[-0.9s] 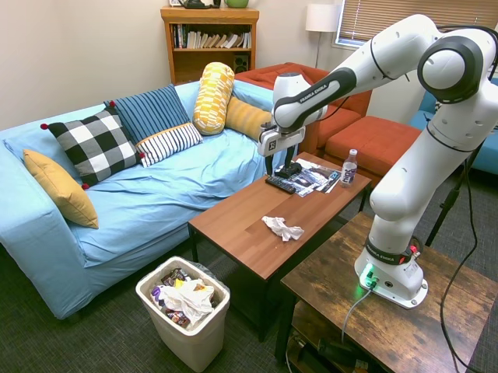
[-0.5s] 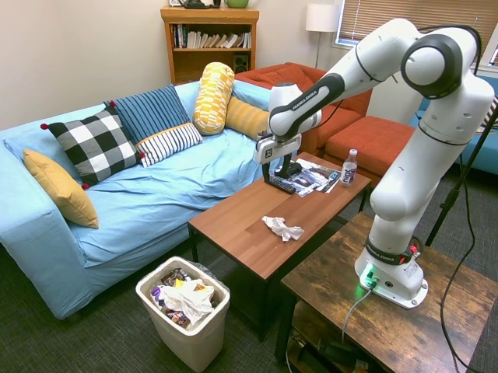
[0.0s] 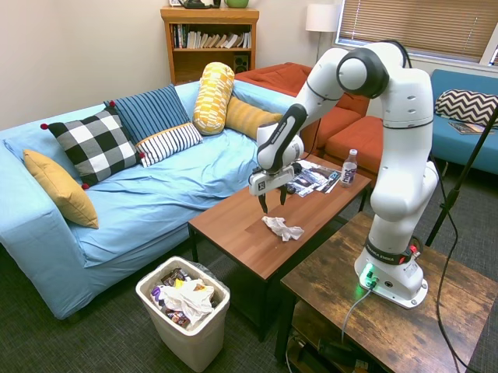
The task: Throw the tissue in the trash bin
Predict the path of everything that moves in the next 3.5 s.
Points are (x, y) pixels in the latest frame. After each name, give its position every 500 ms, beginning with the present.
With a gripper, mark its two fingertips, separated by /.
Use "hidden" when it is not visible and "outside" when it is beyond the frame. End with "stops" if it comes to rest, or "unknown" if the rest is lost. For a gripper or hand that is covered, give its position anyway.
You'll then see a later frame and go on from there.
crumpled white tissue: (282, 228) (282, 228) (282, 229) (282, 229) (277, 228) (245, 222) (212, 239) (195, 260)
robot gripper: (266, 213)/(282, 204) (271, 230)/(288, 222) (272, 231)/(285, 225) (273, 231)/(281, 227) (269, 230)/(273, 228) (235, 223)/(239, 220) (199, 240)/(203, 238) (179, 262)/(184, 260)

